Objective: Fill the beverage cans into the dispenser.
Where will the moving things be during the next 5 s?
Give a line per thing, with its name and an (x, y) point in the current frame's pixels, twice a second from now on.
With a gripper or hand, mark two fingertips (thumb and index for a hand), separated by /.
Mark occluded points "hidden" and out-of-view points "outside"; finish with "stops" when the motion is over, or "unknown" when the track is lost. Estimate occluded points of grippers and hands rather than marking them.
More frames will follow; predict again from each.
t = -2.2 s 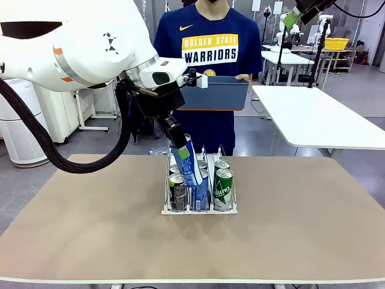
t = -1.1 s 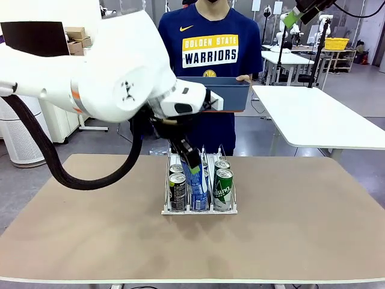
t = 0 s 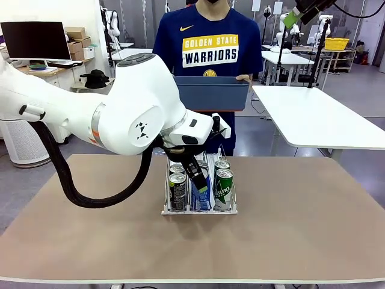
blue beverage can: (199, 190) (197, 188) (197, 184) (197, 180) stops
blue beverage can: (200, 180) (199, 179) (199, 176) (199, 172) stops
robot's left gripper: (204, 190)/(197, 177) (200, 190)/(192, 177) (202, 186)/(194, 174) (201, 181)/(193, 170) (199, 189)/(191, 179) (200, 190)/(193, 180) (203, 186)/(191, 171) (203, 176)/(191, 158) stops

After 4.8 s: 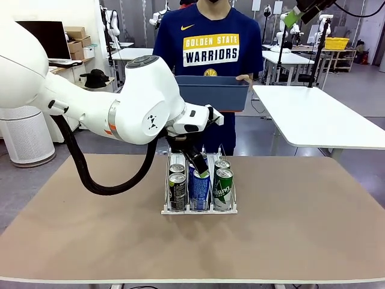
green beverage can: hidden hidden hidden hidden hidden hidden hidden hidden (224, 56) (262, 46) (260, 56)
blue-gray plastic bin: (211, 93) (211, 94) (211, 95) (210, 95) (210, 94) (210, 93) (210, 94) (208, 95) (202, 93) (179, 95) (164, 95)
hand on the left: outside outside (172, 80)/(174, 104) (172, 80)/(174, 104) (175, 80)/(174, 103) (179, 80)/(174, 103) (182, 81)/(174, 102) (181, 81)/(171, 102) (175, 80)/(164, 100) (156, 79)/(146, 96) (142, 80)/(131, 95)
hand on the right: (236, 78)/(248, 93) (236, 79)/(247, 94) (236, 79)/(247, 94) (236, 79)/(247, 94) (231, 77)/(236, 85) (224, 74)/(223, 75) (215, 77)/(213, 78) (209, 77)/(210, 84) (226, 58)/(219, 63) (253, 45)/(260, 57) (249, 55)/(259, 68)
robot's left gripper: (204, 176)/(191, 159) (196, 171)/(184, 153) (164, 129)/(155, 114) (136, 84)/(125, 72) (135, 70)/(122, 60) stops

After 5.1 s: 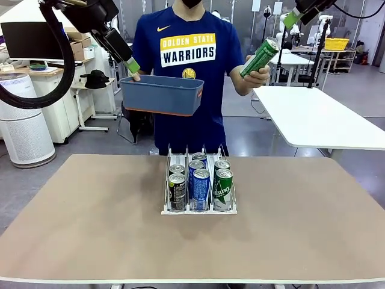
green beverage can: (259, 58) (258, 59) (258, 67) (263, 71) (266, 70) (268, 70) (269, 70) (271, 72) stops
blue-gray plastic bin: (161, 95) (166, 93) (178, 92) (188, 92) (194, 92) (197, 92) stops
hand on the left: (139, 80)/(128, 95) (142, 79)/(132, 94) (154, 79)/(144, 95) (164, 79)/(154, 96) (168, 79)/(158, 97) (170, 80)/(161, 99) stops
hand on the right: (248, 57)/(259, 70) (248, 57)/(257, 71) (247, 65)/(256, 80) (251, 69)/(261, 84) (255, 67)/(264, 83) (257, 67)/(265, 83) (259, 67)/(267, 83) (261, 68)/(269, 84) (261, 68)/(269, 83) stops
robot's right gripper: (303, 22)/(287, 24) (303, 22)/(287, 24) (303, 22)/(287, 24) (303, 22)/(287, 24) (303, 22)/(287, 24) (300, 34)/(284, 36) (302, 44)/(287, 48) (300, 50)/(286, 53) (301, 50)/(286, 52) (299, 50)/(284, 53) (292, 58)/(278, 60)

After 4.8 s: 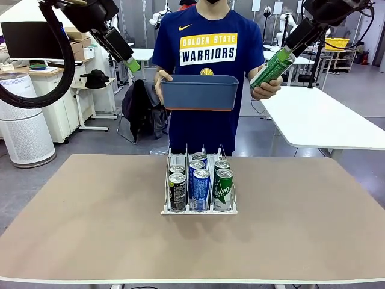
green beverage can: (273, 70) (273, 70) (274, 72) (274, 72) (274, 73) (274, 74) (273, 75) (273, 75) (273, 77) (272, 78) (276, 85)
blue-gray plastic bin: (199, 93) (199, 93) (199, 94) (199, 94) (199, 94) (198, 94) (195, 95) (191, 95) (189, 96) (198, 93) (204, 91)
hand on the left: (172, 80)/(163, 101) (173, 80)/(163, 101) (172, 81)/(162, 102) (172, 81)/(162, 102) (172, 81)/(162, 102) (172, 81)/(162, 102) (170, 81)/(159, 102) (165, 81)/(154, 102) (161, 82)/(151, 104) (170, 81)/(160, 103) (176, 80)/(167, 101)
hand on the right: (262, 67)/(270, 82) (263, 66)/(271, 81) (263, 67)/(273, 82) (263, 67)/(272, 83) (263, 68)/(272, 83) (263, 69)/(273, 85) (266, 75)/(281, 91) (269, 81)/(288, 96) (276, 83)/(295, 96) (257, 80)/(263, 99) (243, 77)/(241, 102)
robot's right gripper: (295, 54)/(281, 58) (287, 61)/(274, 63) (284, 65)/(272, 66) (276, 69)/(273, 69) (280, 68)/(272, 69) (280, 68)/(272, 69) (280, 69)/(272, 70) (280, 69)/(272, 70) (279, 71)/(272, 72) stops

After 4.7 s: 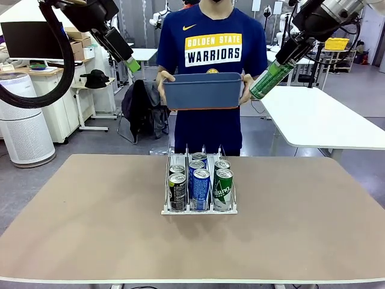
green beverage can: (272, 79) (279, 90) (286, 101) (288, 131) (289, 138) (284, 142) (274, 154) (264, 170) (258, 173) (253, 175) (247, 180)
blue-gray plastic bin: (203, 91) (205, 90) (208, 90) (207, 91) (207, 92) (209, 93) (211, 94) (210, 93) stops
hand on the left: (174, 80)/(165, 101) (177, 79)/(168, 101) (180, 78)/(171, 100) stops
robot's right gripper: (279, 72)/(271, 73) (278, 76)/(270, 76) (292, 90)/(281, 91) (297, 123)/(285, 126) (296, 130)/(284, 133) (295, 129)/(284, 133) (282, 148)/(270, 152) (269, 162)/(256, 169) (263, 172)/(251, 179) (263, 171)/(251, 178) (253, 172)/(241, 179)

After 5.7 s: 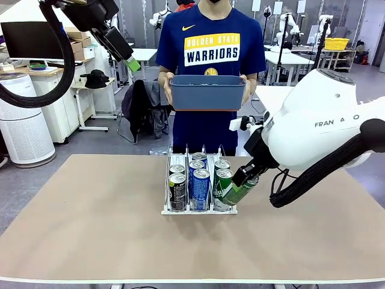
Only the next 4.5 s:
green beverage can: (239, 188) (237, 189) (234, 185) (230, 184) (227, 179) (223, 182) (223, 189) stops
green and white soda can: (223, 190) (220, 187) (219, 182) (218, 181) (218, 179) (219, 177) (219, 179) stops
green and white soda can: (221, 179) (221, 177) (220, 173) (220, 172) (219, 170) (219, 168) (220, 170) stops
robot's right gripper: (247, 182)/(235, 188) (244, 184)/(231, 189) (240, 180)/(228, 186) (235, 177)/(223, 183) (232, 170)/(219, 175) (227, 175)/(215, 180) (230, 180)/(216, 187) (230, 175)/(213, 184) (237, 170)/(218, 179) (239, 169)/(220, 179)

